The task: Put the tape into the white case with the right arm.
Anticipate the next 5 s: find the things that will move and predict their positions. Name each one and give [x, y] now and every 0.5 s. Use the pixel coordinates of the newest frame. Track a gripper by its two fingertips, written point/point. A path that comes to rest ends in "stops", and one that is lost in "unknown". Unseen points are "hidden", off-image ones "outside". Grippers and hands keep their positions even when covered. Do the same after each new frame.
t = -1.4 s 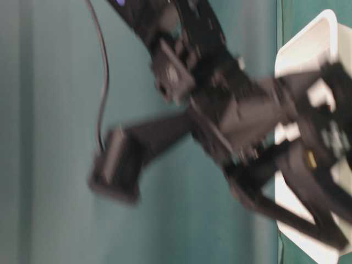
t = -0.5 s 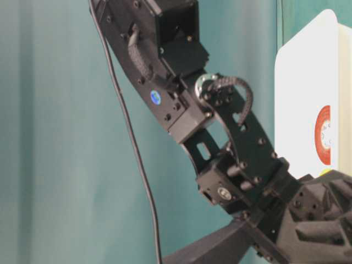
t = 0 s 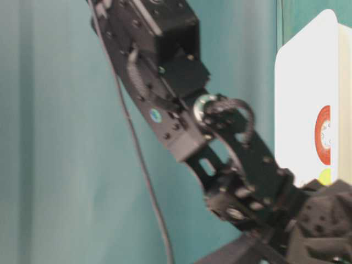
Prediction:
teal tape roll: hidden hidden hidden hidden hidden [285, 238] [280, 200] [274, 153] [277, 133] [288, 131] [306, 133]
robot's right gripper: outside outside outside outside outside [283, 241]/[280, 238] [259, 210]/[257, 207] [253, 152]/[251, 149] [265, 130]/[263, 128] [266, 131]/[261, 125] [278, 117]/[262, 101]

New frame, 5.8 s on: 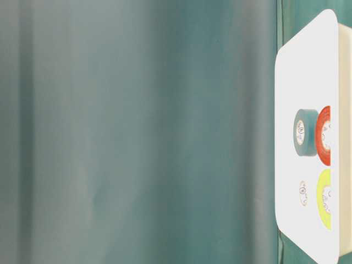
robot's right gripper: outside outside outside outside outside outside/[332, 67] outside/[345, 105] outside outside outside outside

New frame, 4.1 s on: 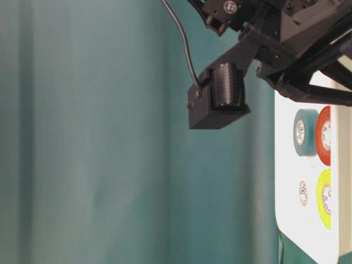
black tape roll: hidden hidden hidden [343, 72] [316, 83] [305, 82] [320, 74] [331, 71] stops
robot's right gripper: outside outside outside [335, 79]/[330, 79] [301, 92]/[298, 91] [287, 88]/[284, 86] [294, 72]/[291, 71] [307, 73]/[282, 65] [298, 19]/[274, 17] outside outside

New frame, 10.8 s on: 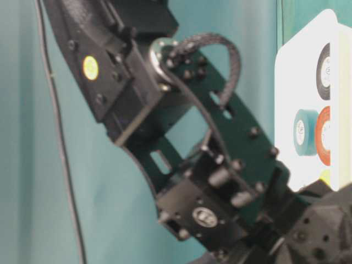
blue tape roll: hidden hidden hidden [278, 246] [278, 193] [278, 128] [281, 89] [289, 80] [310, 84] stops
robot's right gripper: outside outside outside [266, 235]/[264, 230] [250, 188]/[248, 184] [255, 117]/[253, 113] [266, 86]/[265, 83] [270, 77]/[268, 74] [277, 81]/[265, 66] [262, 30]/[251, 19] outside

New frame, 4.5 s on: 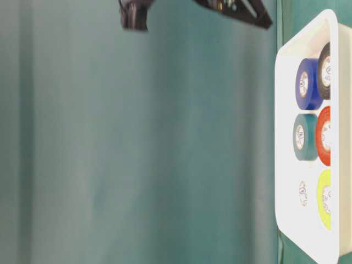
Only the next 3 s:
robot's right gripper: [262, 30]/[251, 18] outside outside outside outside outside outside

